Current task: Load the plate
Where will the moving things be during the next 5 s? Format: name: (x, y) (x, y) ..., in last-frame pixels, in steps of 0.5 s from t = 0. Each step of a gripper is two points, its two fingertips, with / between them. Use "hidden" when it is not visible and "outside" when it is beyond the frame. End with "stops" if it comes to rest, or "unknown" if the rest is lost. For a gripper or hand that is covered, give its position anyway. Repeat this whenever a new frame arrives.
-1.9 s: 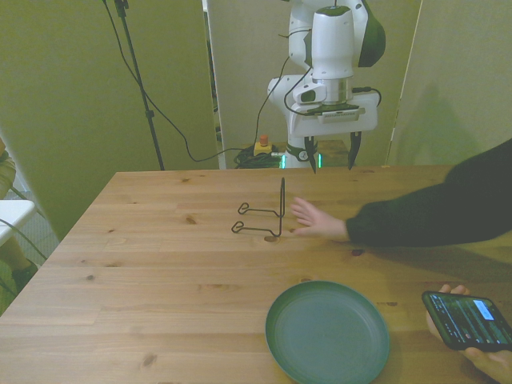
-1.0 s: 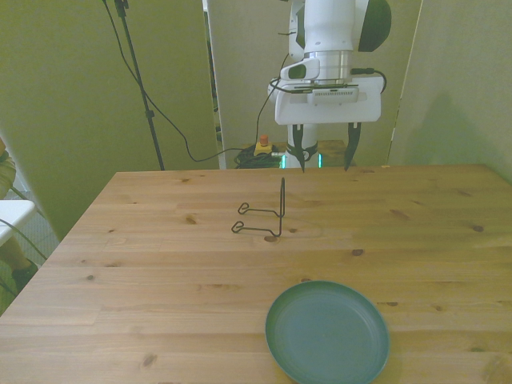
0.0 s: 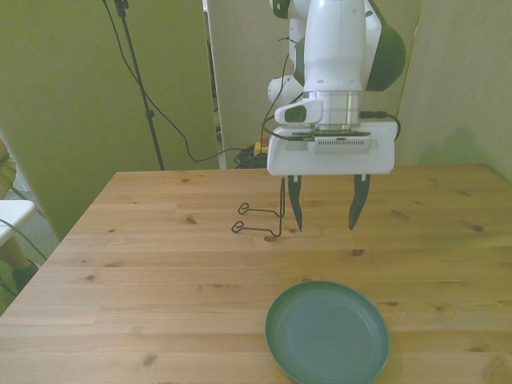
green plate: (327, 335) (327, 335) (327, 335) (327, 335) (326, 335) (322, 336) (315, 337) (306, 338) (299, 336) (302, 327) (320, 307)
robot gripper: (301, 231)/(351, 230) (311, 279)/(365, 277) (324, 304)/(377, 301) (329, 318)/(379, 314) (329, 328)/(379, 324) (326, 332)/(377, 328) (330, 333)/(370, 330) (340, 334)/(360, 331) (342, 334)/(353, 332) (351, 319)/(358, 317) (373, 281)/(379, 280)

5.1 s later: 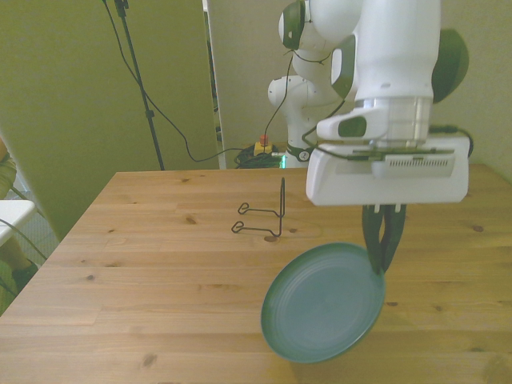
green plate: (323, 302) (339, 244) (325, 211) (312, 183) (286, 155) (263, 151) (242, 152) (238, 153) (245, 161) (254, 171) (256, 174)
robot gripper: (378, 274)/(383, 273) (388, 201)/(393, 199) (364, 164)/(369, 162) (343, 134)/(349, 133) (311, 107)/(316, 107) (283, 107)/(288, 107) (259, 110)/(264, 109) (253, 112)/(257, 112) (258, 121)/(262, 121) (266, 132)/(270, 131) (268, 134)/(272, 134)

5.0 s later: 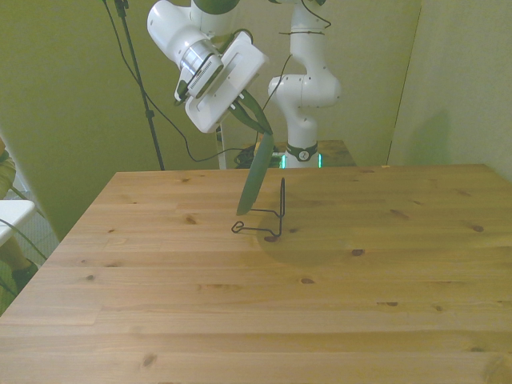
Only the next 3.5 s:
green plate: (256, 174) (259, 176) (258, 182) (259, 185) (259, 186) (259, 188) (261, 189) (263, 190)
robot gripper: (268, 134)/(272, 134) (270, 137)/(274, 136) (268, 143)/(273, 143) (268, 147)/(272, 146) (268, 148)/(272, 147) (267, 149)/(271, 149) (266, 149)/(273, 143) (265, 147)/(276, 135)

